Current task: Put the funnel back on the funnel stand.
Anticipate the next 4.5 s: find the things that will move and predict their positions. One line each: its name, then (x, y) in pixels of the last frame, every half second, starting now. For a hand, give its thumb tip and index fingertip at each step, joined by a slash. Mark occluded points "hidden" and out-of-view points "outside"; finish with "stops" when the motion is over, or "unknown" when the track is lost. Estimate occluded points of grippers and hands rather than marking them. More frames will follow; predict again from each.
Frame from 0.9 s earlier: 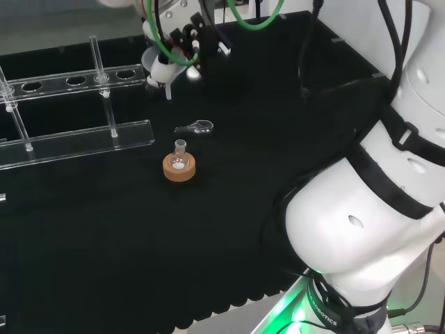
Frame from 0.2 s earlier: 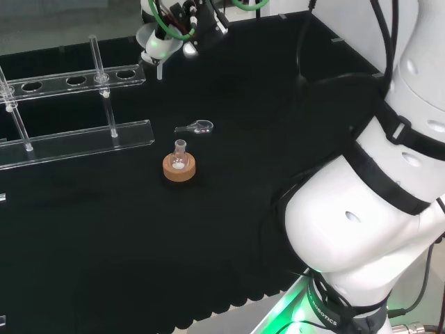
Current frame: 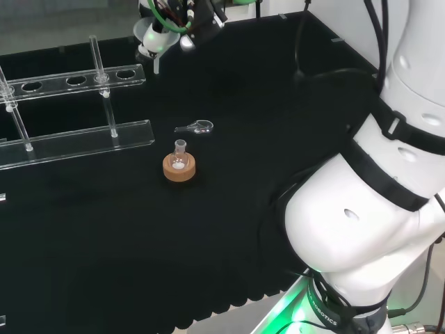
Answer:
translucent plastic funnel: (153, 42) (149, 35) (136, 33) (132, 36) (129, 41) (126, 53) (125, 58) (123, 67) stops
white and black robot hand: (140, 57)/(151, 33) (135, 50)/(146, 26) (122, 46)/(133, 23) (119, 48)/(130, 25) (116, 54)/(126, 30) (115, 65)/(122, 39) (116, 71)/(121, 43) (115, 75)/(113, 39) (118, 69)/(117, 26) (122, 63)/(121, 18)

